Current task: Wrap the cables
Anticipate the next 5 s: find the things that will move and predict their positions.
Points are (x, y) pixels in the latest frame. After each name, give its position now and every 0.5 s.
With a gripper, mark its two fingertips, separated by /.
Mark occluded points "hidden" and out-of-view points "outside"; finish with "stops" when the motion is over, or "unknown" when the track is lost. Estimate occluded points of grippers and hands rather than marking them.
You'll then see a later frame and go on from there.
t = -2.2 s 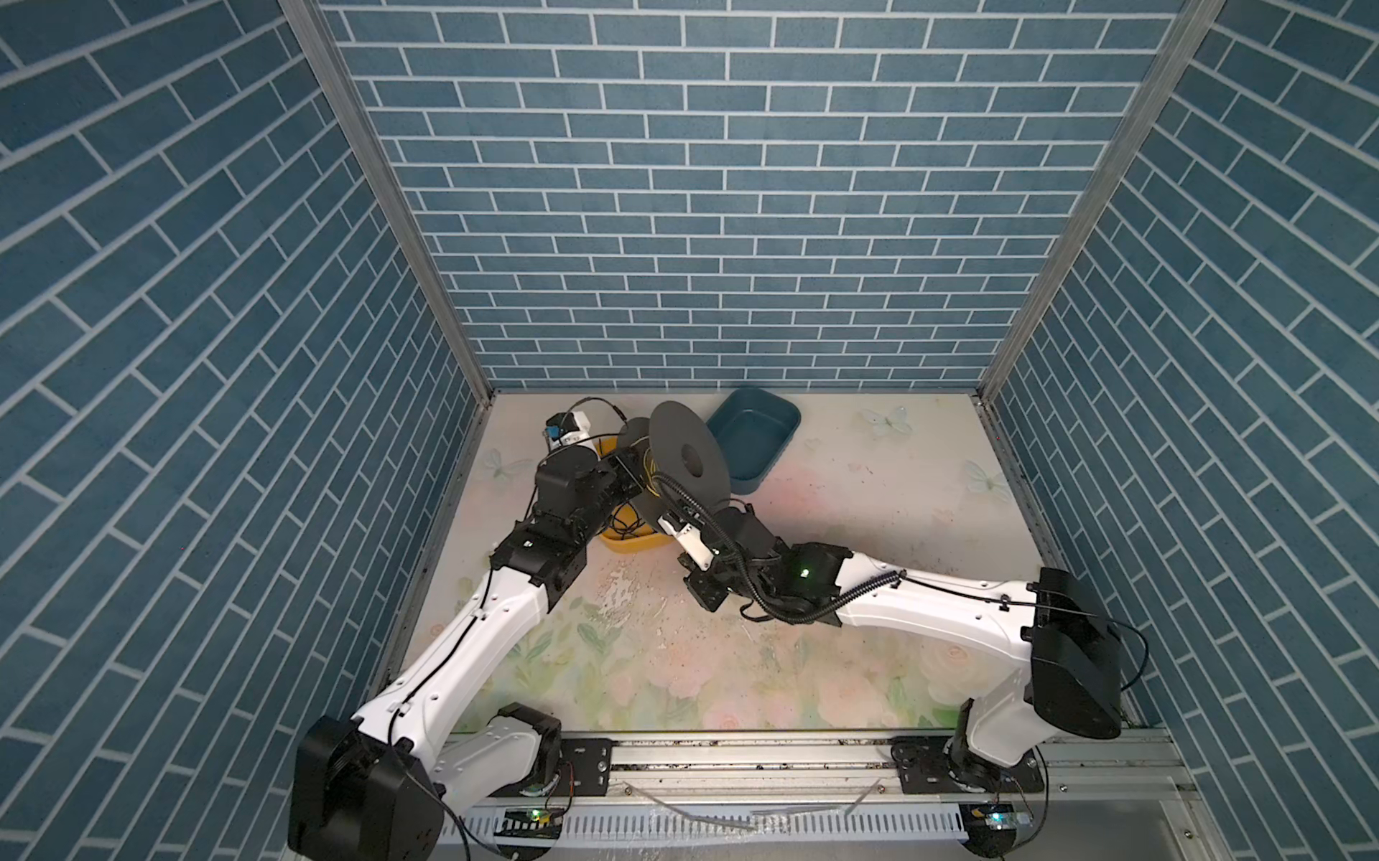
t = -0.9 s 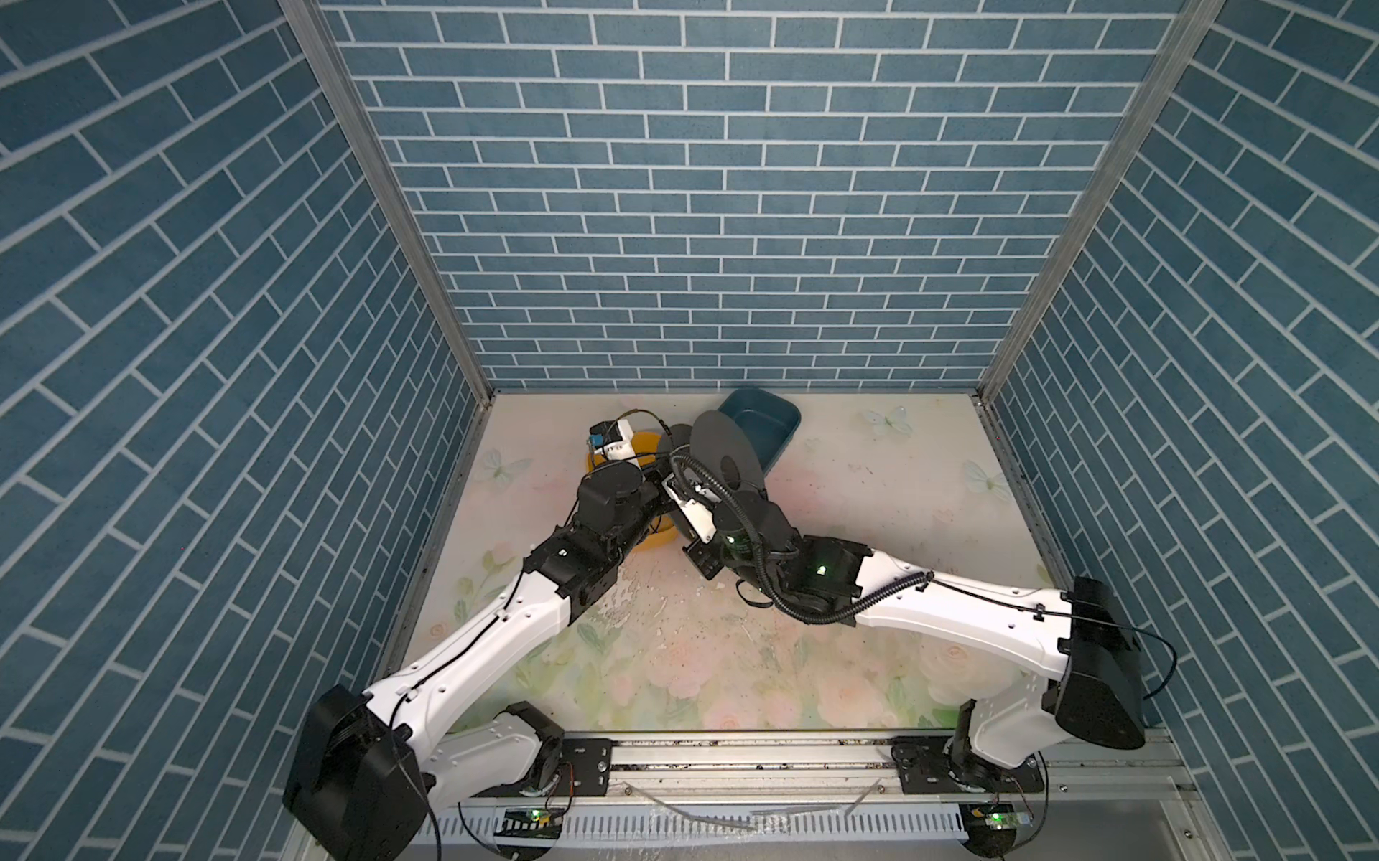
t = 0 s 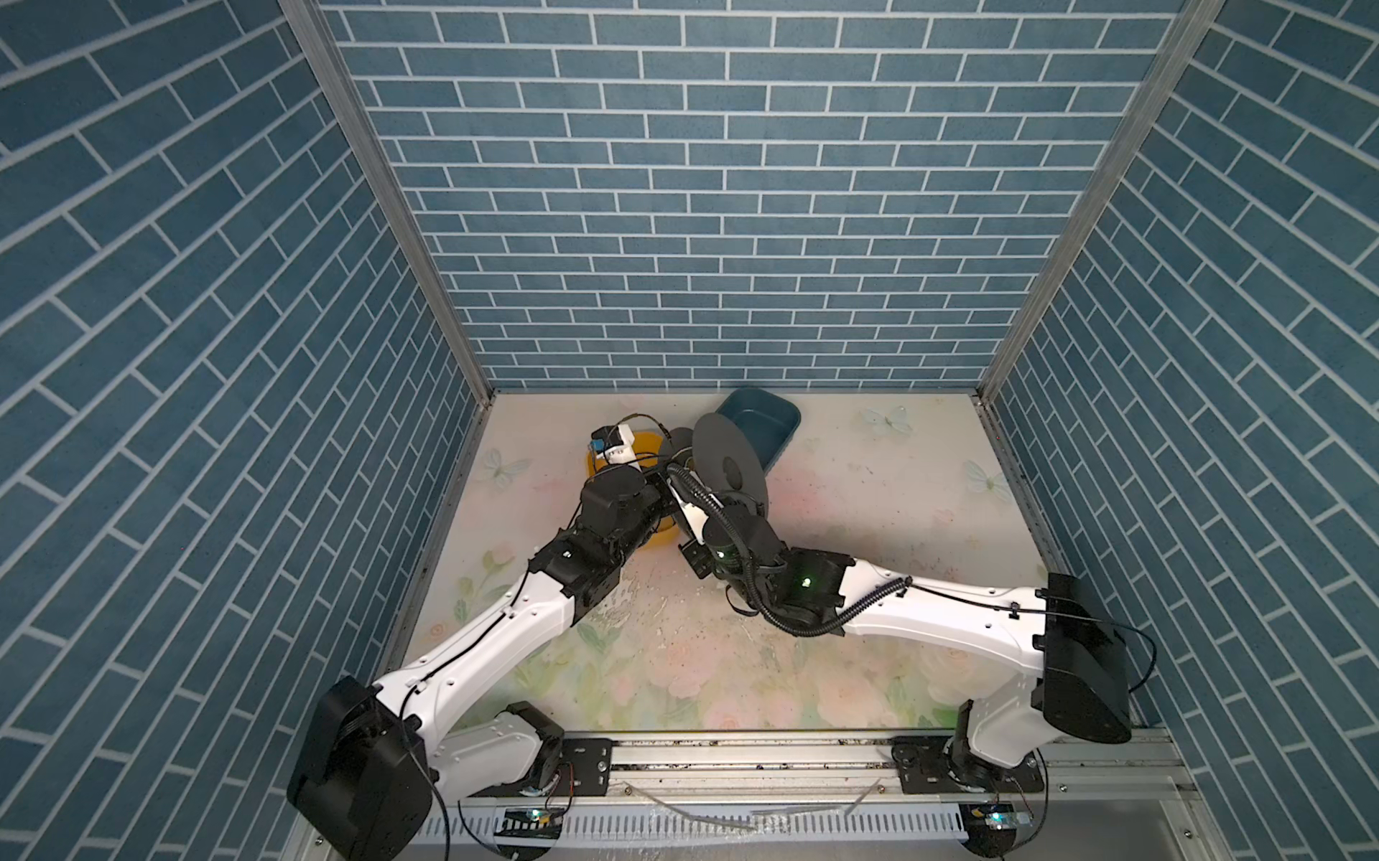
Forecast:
gray spool: (715, 474) (709, 482) (709, 487) (714, 501) (721, 522) (722, 533) (722, 534) (718, 523) (716, 497) (710, 472) (717, 463)
thin yellow cable: hidden (694, 486) (694, 494) (705, 503) (725, 512) (724, 523) (722, 522) (720, 511) (740, 487) (737, 477) (726, 480)
robot's left gripper: (676, 465)/(678, 464) (669, 468)/(671, 467) (665, 467)/(666, 466) (673, 471)/(675, 470) (689, 488)/(691, 487) (691, 498)/(693, 498) (691, 499)/(693, 498) (689, 495)/(691, 495) (676, 472)/(677, 471) (665, 455)/(665, 453) (668, 451)/(668, 449)
robot's right gripper: (686, 506)/(691, 502) (676, 525)/(690, 512) (685, 531)/(702, 513) (763, 504)/(793, 481) (793, 491)/(811, 479) (780, 497)/(791, 491) (772, 491)/(780, 486) (775, 477)/(776, 477) (811, 488)/(812, 488) (794, 509)/(795, 509) (751, 533)/(752, 533)

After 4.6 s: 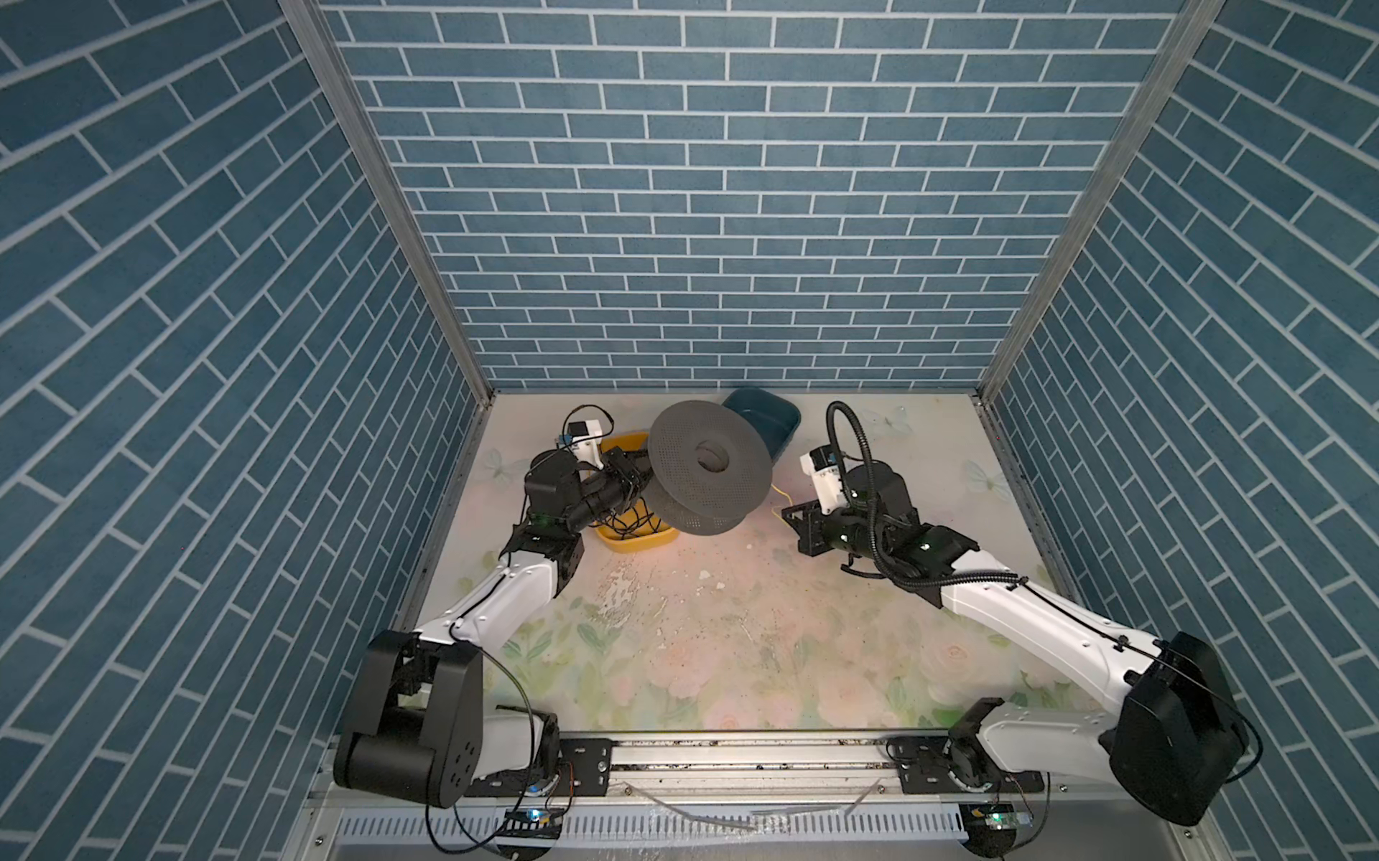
gray spool: (709, 467) (719, 462) (728, 456) (728, 450) (723, 448) (726, 447) (737, 450) (745, 459) stops
thin yellow cable: (735, 476) (724, 480) (715, 482) (711, 476) (704, 474) (708, 474) (718, 479) (727, 490) stops
robot's left gripper: (661, 453)/(662, 451) (670, 451)/(671, 449) (692, 455)/(693, 454) (692, 454)/(692, 453) (692, 465)/(693, 463) (695, 472)/(696, 470) stops
robot's right gripper: (783, 514)/(784, 514) (744, 531)/(745, 530) (717, 506)/(718, 506) (705, 485)/(706, 484) (705, 477)/(706, 476) (704, 479)/(712, 475) (706, 502)/(734, 486) (725, 531)/(757, 508) (734, 558)/(763, 529) (774, 577)/(802, 548) (805, 549)/(833, 535)

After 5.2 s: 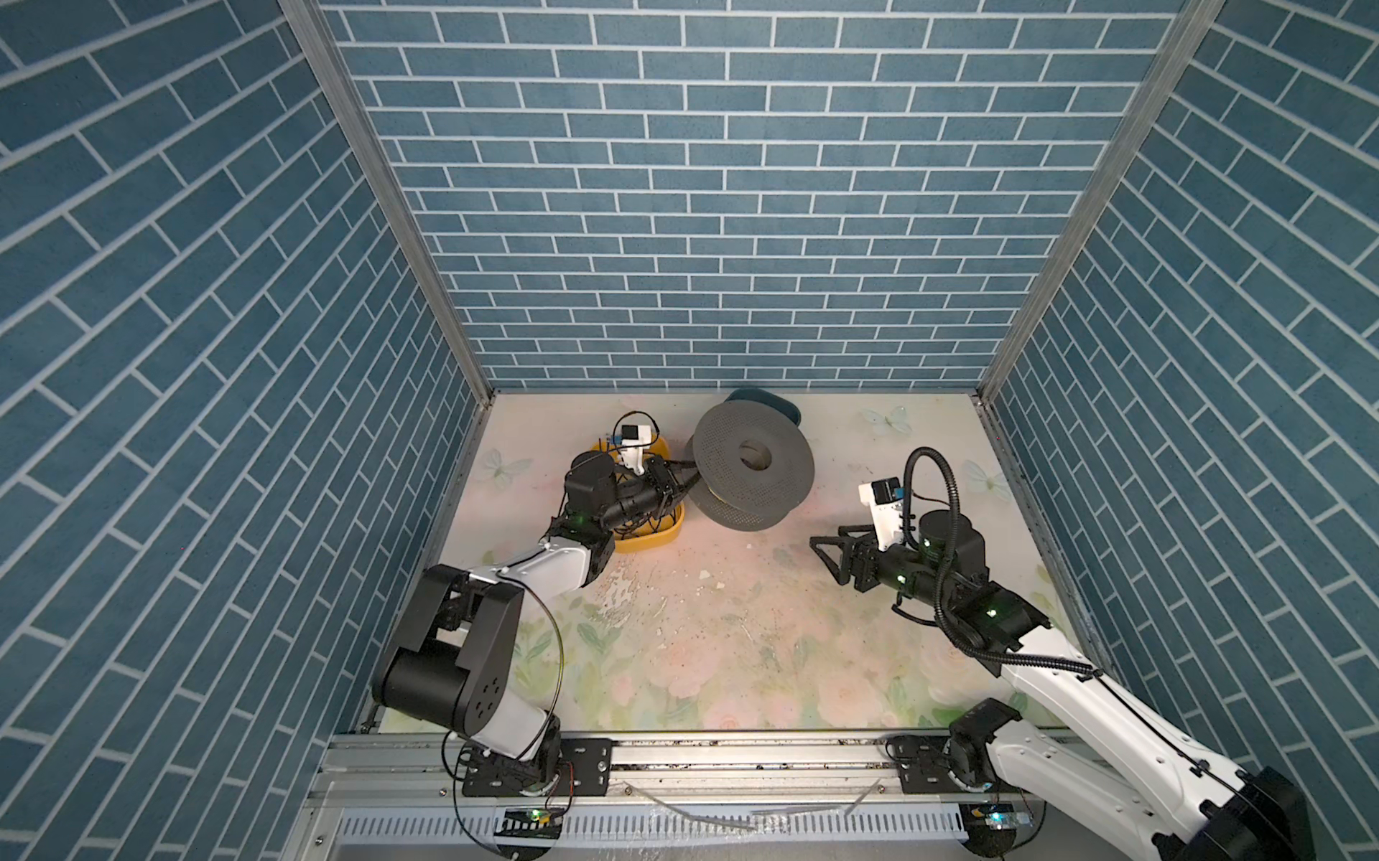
gray spool: (750, 465) (751, 468) (758, 474) (767, 476) (780, 471) (785, 469) (805, 467) (831, 481) (831, 514) (825, 527) (821, 531)
thin yellow cable: (728, 497) hidden hidden hidden hidden hidden hidden hidden (808, 551) hidden hidden
robot's left gripper: (706, 468)/(706, 467) (704, 470)/(705, 469) (714, 476)/(714, 475) (724, 479)/(724, 477) (739, 474)/(739, 473) (739, 487)/(744, 478) (728, 489)/(737, 475) (704, 505)/(717, 491) (672, 519)/(695, 504) stops
robot's right gripper: (812, 540)/(838, 532) (840, 499)/(850, 507) (830, 488)/(833, 496) (824, 476)/(824, 482) (825, 468)/(824, 471) (824, 464)/(824, 465) (849, 458)/(849, 459) (881, 471)/(881, 472) (870, 504)/(870, 505) (862, 522)/(861, 523) (860, 529)/(860, 542)

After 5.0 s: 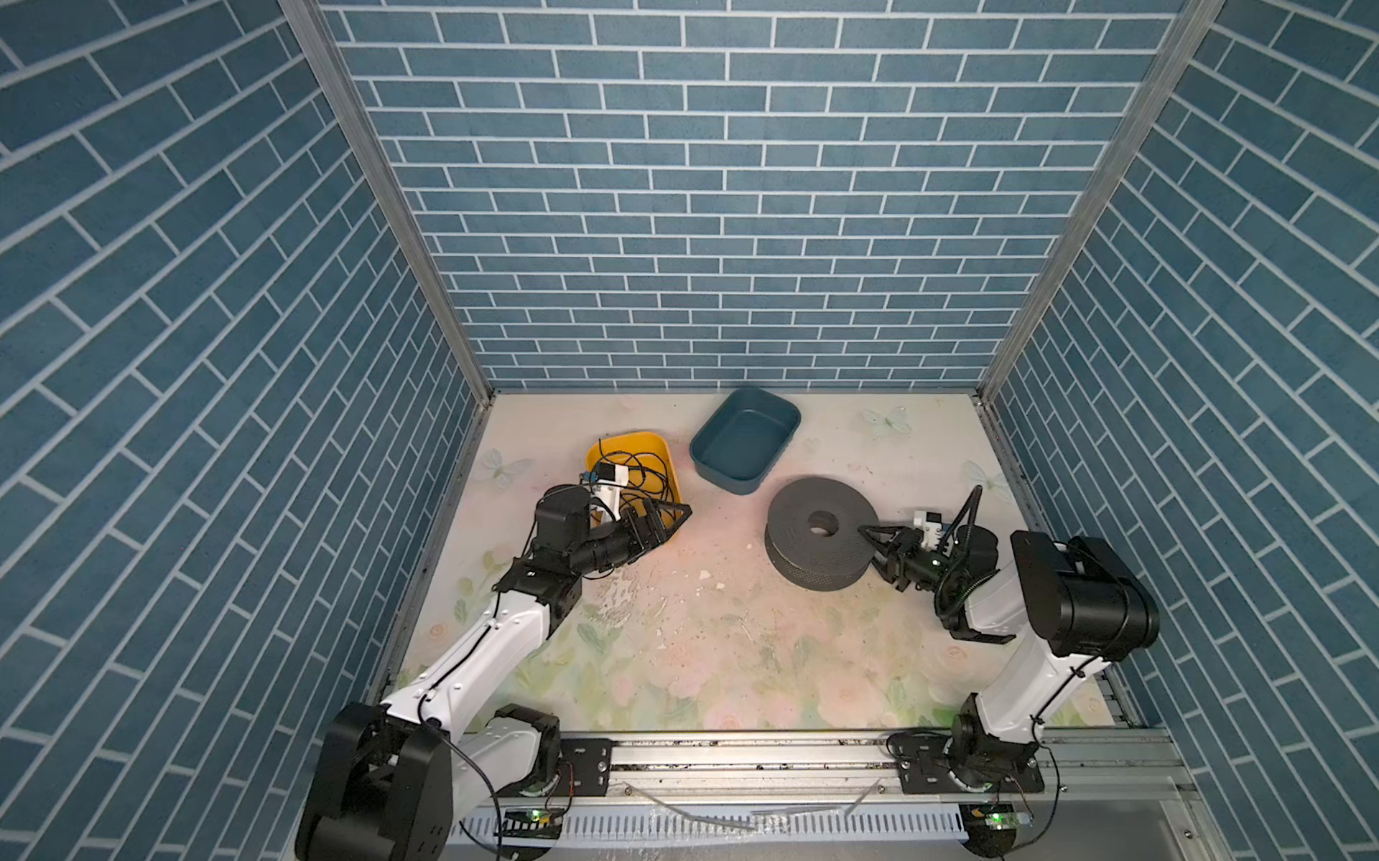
robot's left gripper: (665, 528)/(690, 511) (655, 529)/(684, 513) (623, 498)/(667, 488) (556, 510)/(609, 514) (547, 509)/(599, 512) (530, 510)/(583, 506) (514, 530)/(569, 520) stops
robot's right gripper: (861, 529)/(861, 543) (878, 530)/(888, 557) (914, 514)/(947, 544) (959, 504)/(1005, 531) (942, 518)/(992, 534) (926, 509)/(978, 521) stops

